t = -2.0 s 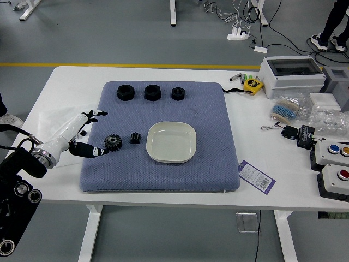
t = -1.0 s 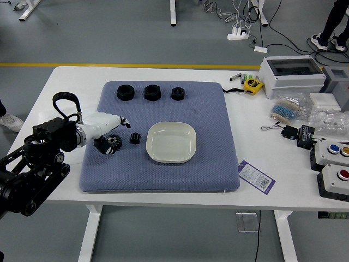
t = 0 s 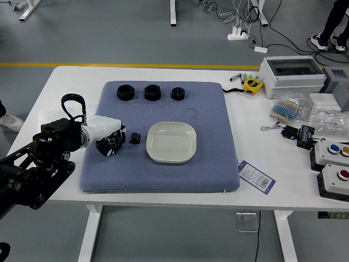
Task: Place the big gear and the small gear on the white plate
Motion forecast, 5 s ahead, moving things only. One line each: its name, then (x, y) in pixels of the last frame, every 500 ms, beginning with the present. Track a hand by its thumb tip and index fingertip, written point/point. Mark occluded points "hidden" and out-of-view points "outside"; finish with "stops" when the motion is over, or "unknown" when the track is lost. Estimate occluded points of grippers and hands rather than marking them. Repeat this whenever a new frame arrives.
big black gear: (113, 142) (114, 142) (121, 135) (156, 128) (174, 135) (170, 137) (170, 146) stops
white and black robot hand: (113, 152)/(123, 140) (114, 153)/(123, 142) (121, 146)/(130, 134) (154, 140)/(166, 127) (172, 147)/(186, 132) (168, 146)/(189, 121) (166, 151)/(190, 119) (163, 150)/(188, 113) (134, 137)/(155, 105) (131, 142)/(149, 116) (134, 144)/(148, 123)

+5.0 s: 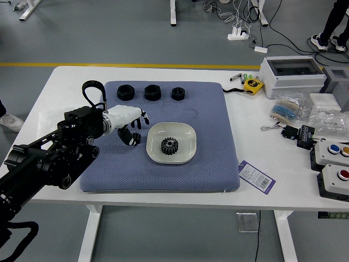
small black gear: (135, 138) (137, 139) (136, 139) (152, 130) (173, 129) (178, 130) (177, 134) stops
white and black robot hand: (134, 144)/(148, 123) (135, 145)/(145, 133) (135, 144)/(141, 135) (148, 137)/(156, 128) (168, 137)/(179, 124) (172, 138)/(186, 118) (170, 138)/(182, 108) (167, 101)/(159, 65) (136, 77)/(129, 67) (111, 88)/(108, 84) (99, 90)/(96, 85)

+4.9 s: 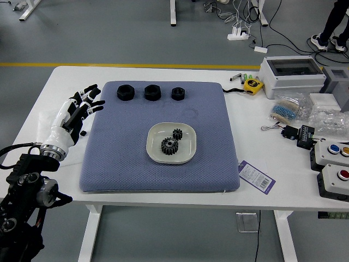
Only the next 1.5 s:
white and black robot hand: (100, 91)/(97, 86) (96, 90)/(92, 85) (88, 84)/(85, 79) (84, 81)/(80, 75)

